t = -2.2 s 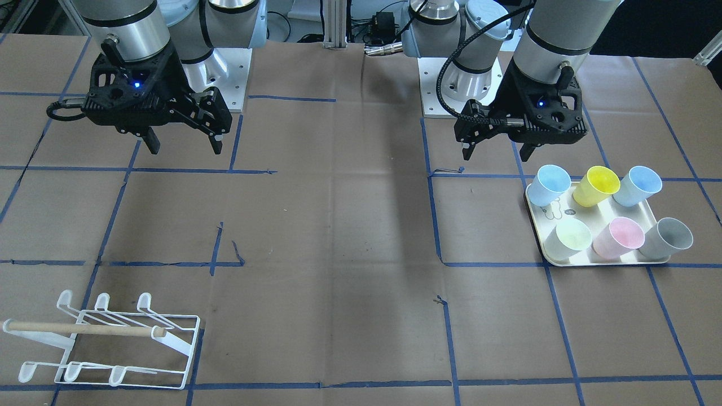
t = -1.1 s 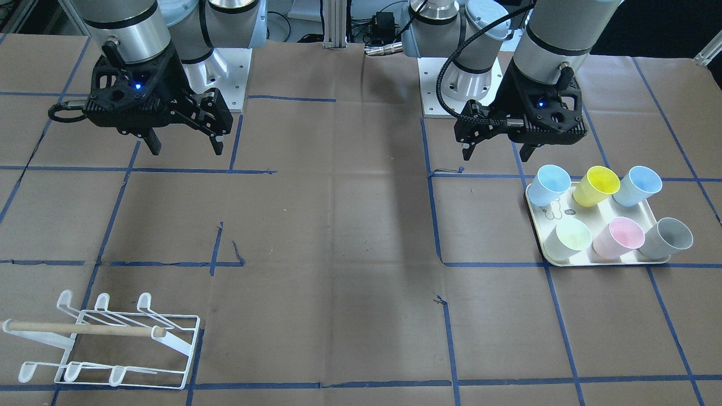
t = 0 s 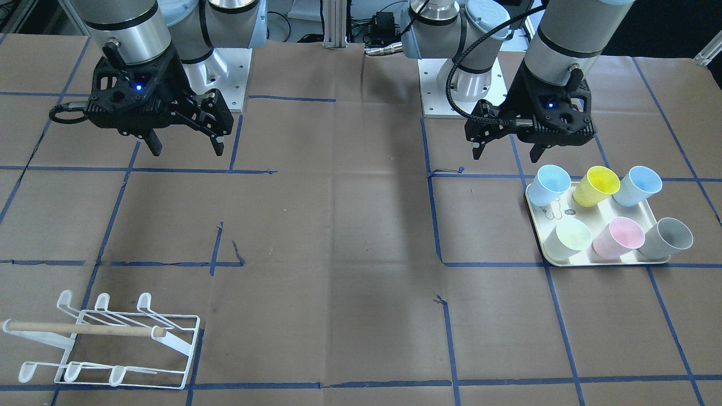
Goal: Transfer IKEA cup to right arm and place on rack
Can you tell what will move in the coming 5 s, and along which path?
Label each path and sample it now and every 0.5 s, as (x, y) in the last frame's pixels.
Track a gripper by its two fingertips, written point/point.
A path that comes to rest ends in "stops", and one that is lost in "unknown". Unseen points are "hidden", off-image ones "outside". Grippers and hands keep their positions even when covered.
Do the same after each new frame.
pale whitish-green cup: (567, 238) (567, 238) (567, 238) (567, 238) (567, 238) (567, 238) (574, 237) (586, 235) (599, 233) (557, 235) (492, 237)
robot's left gripper: (531, 160)/(479, 157) (605, 162)/(554, 161) (626, 167)/(580, 166) (606, 201)/(563, 200) (588, 228)/(548, 227) (577, 233)/(539, 232) (571, 235)/(545, 234) (564, 235)/(564, 235) (585, 224)/(584, 224) (558, 221)/(556, 221) (475, 222)/(474, 222)
robot's right gripper: (220, 152)/(163, 152) (220, 153)/(164, 154) (220, 155)/(164, 156) (224, 161)/(169, 162) (244, 183)/(189, 188) (269, 195)/(222, 206) (280, 185)/(251, 201) (276, 163)/(269, 184) (309, 158)/(308, 180) (309, 154)/(311, 177) (300, 153)/(303, 177)

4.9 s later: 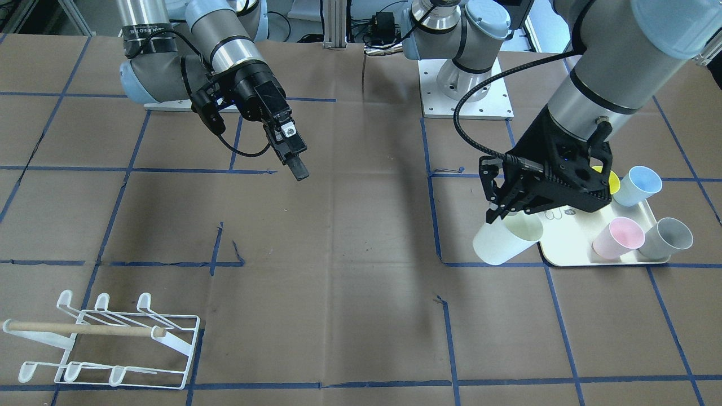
pale whitish-green cup: (507, 238) (448, 235) (389, 231) (374, 210) (360, 189) (355, 183) stops
robot's left gripper: (493, 221)/(492, 220) (426, 224)/(425, 223) (383, 207)/(383, 206) (362, 178)/(361, 176) (353, 163)/(352, 162) stops
robot's right gripper: (301, 153)/(304, 176) (299, 155)/(302, 178) (298, 157)/(303, 179) (296, 166)/(306, 181) (299, 176)/(310, 185) (311, 180)/(320, 186) (322, 183)/(329, 188) (332, 189)/(337, 192) (341, 193)/(345, 196) (346, 196)/(349, 198) (347, 195)/(350, 198)

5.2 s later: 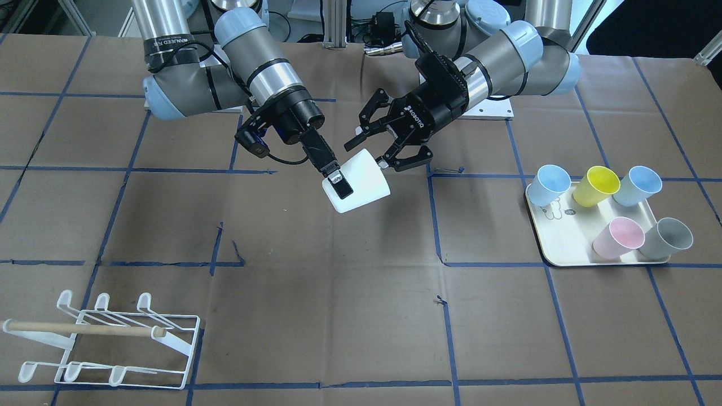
pale whitish-green cup: (357, 182) (348, 191) (313, 209) (209, 251) (126, 296) (101, 346) (98, 370) (115, 372) (131, 374) (135, 377) (134, 381)
robot's left gripper: (358, 169)/(347, 154) (388, 185)/(355, 142) (450, 211)/(409, 171) (506, 258)/(459, 238) (516, 215)/(465, 215) (519, 163)/(467, 165) (537, 162)/(484, 161) (584, 150)/(536, 147) (593, 147)/(550, 143) (578, 157)/(539, 154) (554, 170)/(517, 167)
robot's right gripper: (347, 195)/(350, 198) (345, 200)/(347, 202) (285, 235)/(286, 240) (182, 269)/(168, 277) (121, 302)/(88, 305) (99, 368)/(53, 368) (99, 385)/(55, 383) (110, 385)/(68, 383) (123, 375)/(83, 373) (129, 371)/(73, 369) (129, 365)/(69, 364)

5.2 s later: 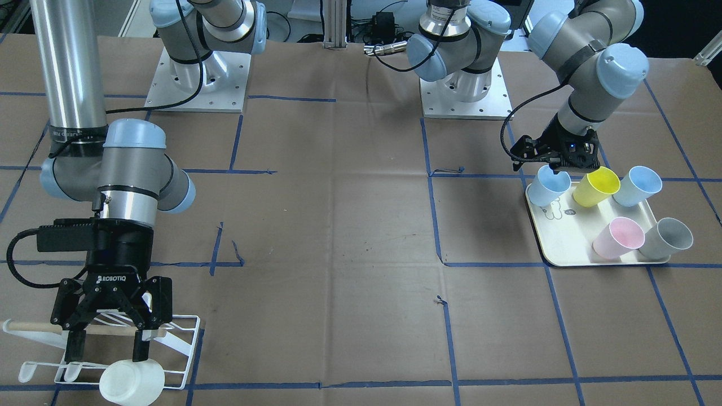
light blue cup: (548, 185) (548, 185) (559, 190) (578, 199) (567, 224) (550, 252) (498, 242) (440, 226) (382, 209) (376, 205) (372, 202)
robot's left gripper: (551, 172)/(515, 170) (553, 173)/(520, 172) (552, 180)/(531, 179) (565, 191)/(564, 191) (577, 198)/(576, 198) (547, 229)/(545, 229) (475, 238)/(473, 237) (412, 211)/(411, 210) (381, 185)/(381, 184) (371, 176)/(370, 175) (370, 175)/(369, 174)
robot's right gripper: (141, 356)/(79, 357) (212, 292)/(145, 306) (286, 225)/(231, 248) (287, 207)/(259, 230) (284, 192)/(272, 214) (280, 177)/(269, 198) (278, 175)/(274, 196) (275, 175)/(278, 194) (273, 177)/(284, 193) (293, 174)/(306, 186) (315, 175)/(325, 182)

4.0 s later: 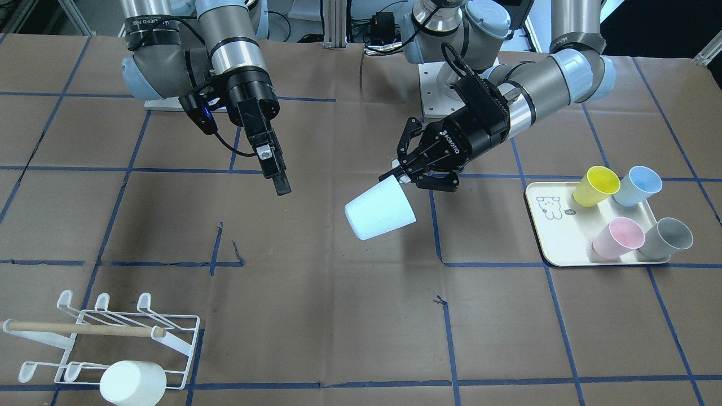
light blue cup: (380, 209) (376, 205) (372, 202) (368, 198) (368, 198) (368, 198) (368, 198) (369, 198) (348, 211) (308, 234) (232, 258)
robot's left gripper: (381, 185)/(380, 184) (371, 176)/(370, 175) (370, 175)/(369, 174) (369, 175)/(369, 174) (369, 176)/(369, 175) (370, 176)/(369, 175) (370, 176)/(369, 175) (373, 180)/(367, 170) (395, 193)/(369, 149) (452, 211)/(415, 166) (537, 269)/(488, 240)
robot's right gripper: (273, 178)/(284, 193) (294, 174)/(307, 186) (315, 175)/(325, 182) (333, 180)/(340, 183) (352, 192)/(358, 192) (357, 201)/(362, 200) (361, 205)/(365, 204) (363, 206)/(366, 205) (363, 206)/(366, 205) (324, 230)/(332, 229) (200, 274)/(207, 277)

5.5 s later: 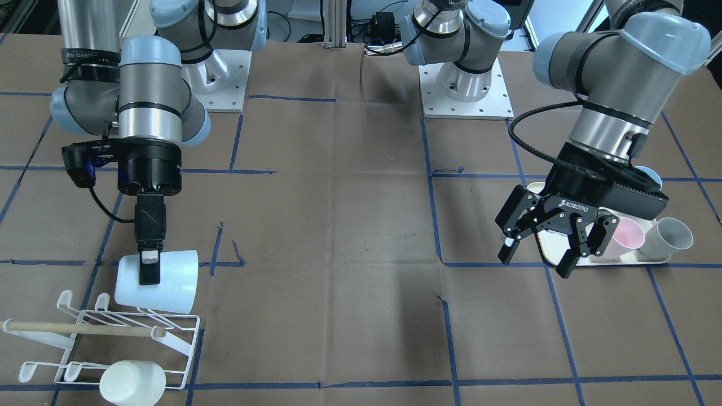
light blue cup: (157, 281) (41, 301) (24, 328) (8, 355) (9, 369) (23, 372) (36, 376) (43, 375) stops
robot's left gripper: (549, 251)/(496, 245) (533, 166)/(482, 167) (526, 153)/(475, 155) (521, 160)/(469, 161) (527, 158)/(474, 160) stops
robot's right gripper: (125, 288)/(122, 289) (38, 305)/(14, 298) outside outside outside (20, 383)/outside (34, 382)/outside (46, 378)/outside (29, 372)/outside (44, 348)/outside (121, 310)/(55, 306)

